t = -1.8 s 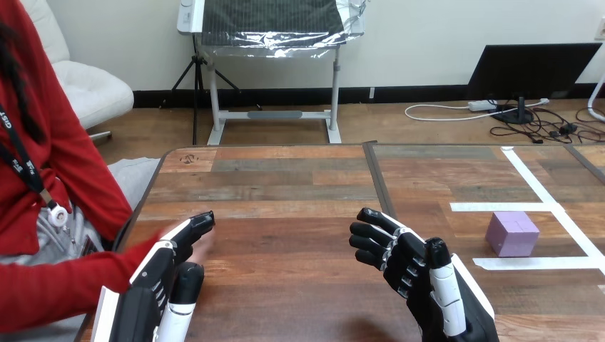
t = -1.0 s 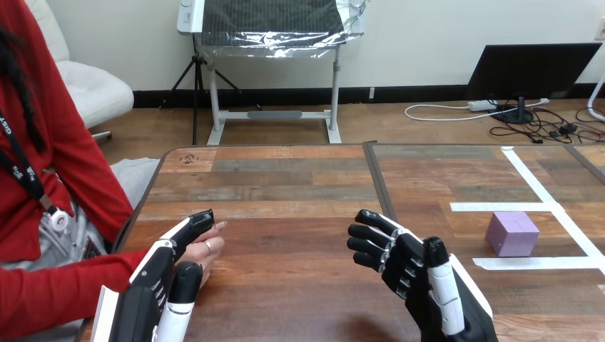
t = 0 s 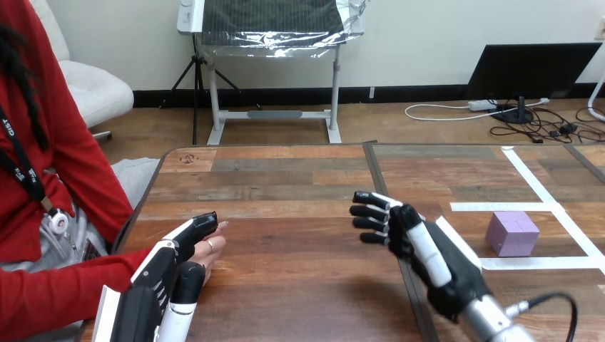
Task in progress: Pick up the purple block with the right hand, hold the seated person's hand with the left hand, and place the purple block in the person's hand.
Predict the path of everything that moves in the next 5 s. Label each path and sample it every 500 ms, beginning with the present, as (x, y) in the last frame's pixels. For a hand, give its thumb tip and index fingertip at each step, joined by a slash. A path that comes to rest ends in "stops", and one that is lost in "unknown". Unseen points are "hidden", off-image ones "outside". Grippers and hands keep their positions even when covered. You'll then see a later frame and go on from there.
right robot hand: (406, 208)/(354, 197) (411, 187)/(379, 180) (418, 167)/(404, 162) (425, 151)/(426, 142) (427, 140)/(441, 124) (429, 128)/(455, 106) (432, 132)/(464, 107) (435, 152)/(473, 121) (440, 170)/(485, 127) (443, 180)/(487, 135) (448, 190)/(492, 146)

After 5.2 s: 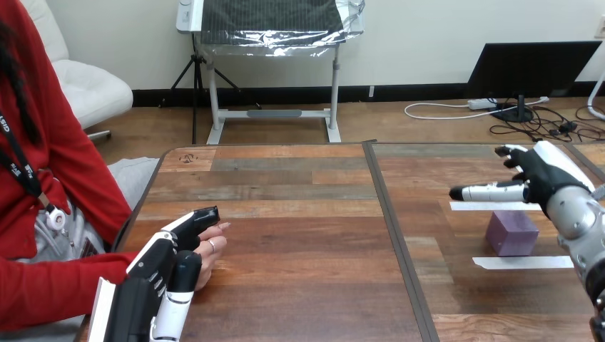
left robot hand: (190, 254)/(216, 213) (190, 254)/(218, 215) (191, 254)/(222, 218) (190, 254)/(225, 222) stops
right robot hand: (451, 194)/(495, 150) (455, 214)/(496, 173) (457, 224)/(497, 183) (458, 229)/(497, 187) (458, 232)/(496, 192) (462, 242)/(497, 196) (469, 252)/(495, 201) (475, 259)/(495, 206) (482, 261)/(497, 210) (485, 263)/(500, 213) (486, 264)/(502, 214)

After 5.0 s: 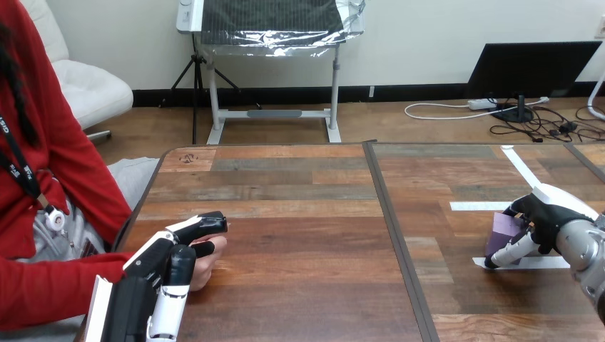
purple block: (508, 239) (506, 241) (506, 243) (503, 245) (502, 245) (501, 243) (498, 241) (494, 240) (490, 239) (486, 239) (482, 239)
left robot hand: (184, 248)/(226, 224) (183, 248)/(226, 224) (183, 248)/(226, 224) (183, 248)/(226, 225) (184, 249)/(226, 225) (190, 251)/(225, 226) (199, 258)/(217, 231) (208, 269)/(188, 198) (217, 279)/(158, 164) (208, 288)/(157, 173) (195, 295)/(163, 193)
right robot hand: (486, 264)/(502, 214) (487, 262)/(502, 216) (486, 261)/(502, 218) (481, 262)/(501, 221) (480, 261)/(501, 221) (480, 259)/(500, 219) (476, 257)/(496, 216) (472, 257)/(492, 215) (467, 257)/(487, 214) (463, 257)/(483, 214) (459, 257)/(479, 214)

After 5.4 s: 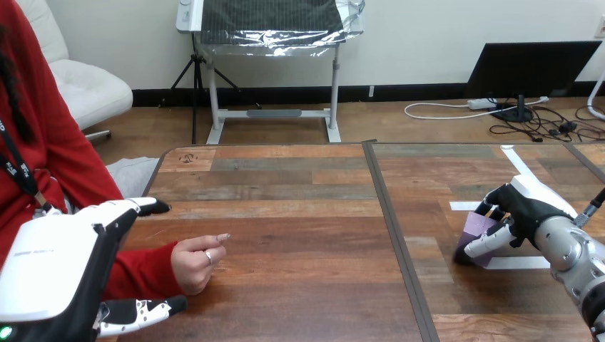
left robot hand: (184, 301)/(168, 209) (181, 307)/(173, 221) (167, 319)/(164, 232) (158, 323)/(158, 240) (157, 325)/(156, 243) (156, 324)/(154, 243) (158, 320)/(154, 239) (159, 316)/(154, 236) (161, 311)/(156, 232) (161, 309)/(157, 231) (164, 308)/(162, 232)
person's hand: (230, 236)/(225, 249) (230, 236)/(225, 249) (230, 236)/(225, 249) (231, 236)/(226, 249) (231, 236)/(226, 249) (232, 237)/(227, 251) (235, 243)/(230, 256) (240, 248)/(233, 259) (246, 249)/(237, 261) (253, 252)/(242, 263) (257, 254)/(245, 265)

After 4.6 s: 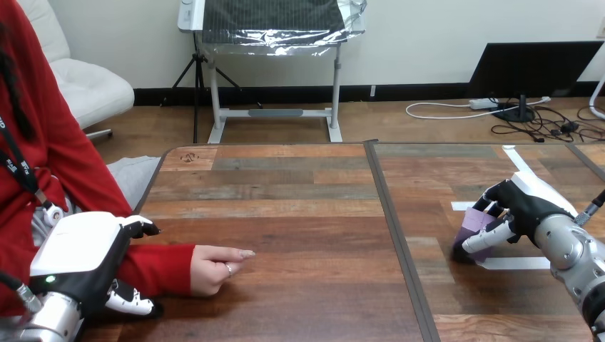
left robot hand: (162, 309)/(158, 231) (166, 307)/(164, 233) (175, 304)/(172, 236) (178, 302)/(176, 237) (180, 301)/(179, 236) (182, 299)/(178, 235) (181, 299)/(175, 236) (181, 299)/(173, 239) (180, 300)/(170, 242) (181, 295)/(168, 237) (186, 280)/(168, 220)
person's hand: (254, 253)/(243, 264) (257, 254)/(245, 265) (258, 255)/(245, 265) (259, 253)/(247, 263) (261, 250)/(248, 262) (262, 249)/(249, 261) (261, 249)/(249, 261) (259, 249)/(247, 261) (256, 246)/(245, 260) (255, 238)/(253, 256) (256, 213)/(283, 244)

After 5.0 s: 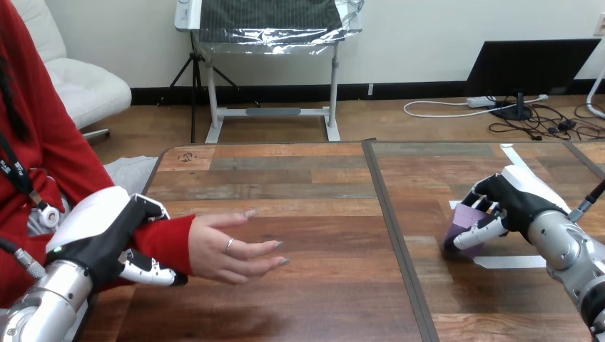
purple block: (467, 231) (460, 232) (448, 233) (437, 230) (422, 216) (402, 204) (387, 195) (371, 185) (351, 177) (334, 175) (318, 175)
left robot hand: (186, 280)/(168, 220) (189, 265)/(170, 205) (192, 249)/(172, 187) (199, 248)/(178, 184) (205, 250)/(184, 186) (210, 252)/(190, 188) (211, 252)/(192, 187) (215, 248)/(197, 183) (220, 241)/(201, 177) (225, 237)/(206, 173) (230, 234)/(210, 170)
right robot hand: (445, 246)/(461, 205) (438, 247)/(454, 205) (426, 248)/(441, 207) (415, 245)/(431, 203) (400, 232)/(415, 191) (381, 220)/(395, 179) (368, 212)/(380, 169) (355, 204)/(363, 159) (336, 198)/(342, 149) (321, 197)/(325, 147) (308, 197)/(309, 146)
person's hand: (256, 213)/(283, 244) (261, 202)/(289, 238) (265, 184)/(296, 222) (273, 185)/(303, 223) (278, 188)/(310, 227) (283, 185)/(315, 230) (283, 178)/(318, 231) (283, 168)/(322, 228) (283, 160)/(328, 221) (286, 153)/(332, 221) (289, 147)/(336, 222)

